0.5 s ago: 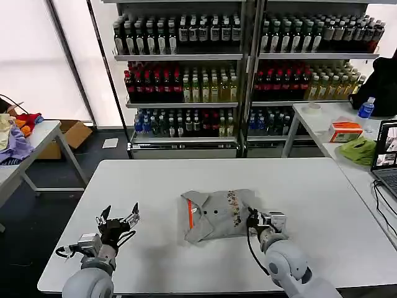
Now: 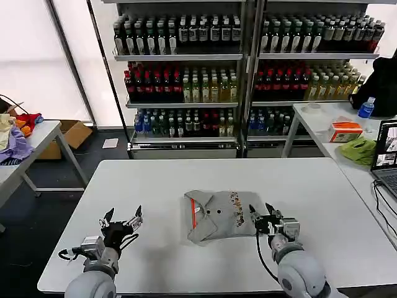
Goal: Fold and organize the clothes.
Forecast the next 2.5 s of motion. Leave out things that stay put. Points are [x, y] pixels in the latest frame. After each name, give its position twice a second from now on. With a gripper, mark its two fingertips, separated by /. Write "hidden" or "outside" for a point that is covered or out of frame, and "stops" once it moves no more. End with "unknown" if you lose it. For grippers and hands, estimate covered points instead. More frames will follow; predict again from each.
robot's right gripper: [246, 204]/[268, 201] [239, 216]/[260, 217] [240, 225]/[260, 227] [243, 219]/[263, 222] [249, 188]/[271, 188] [295, 177]/[321, 178]

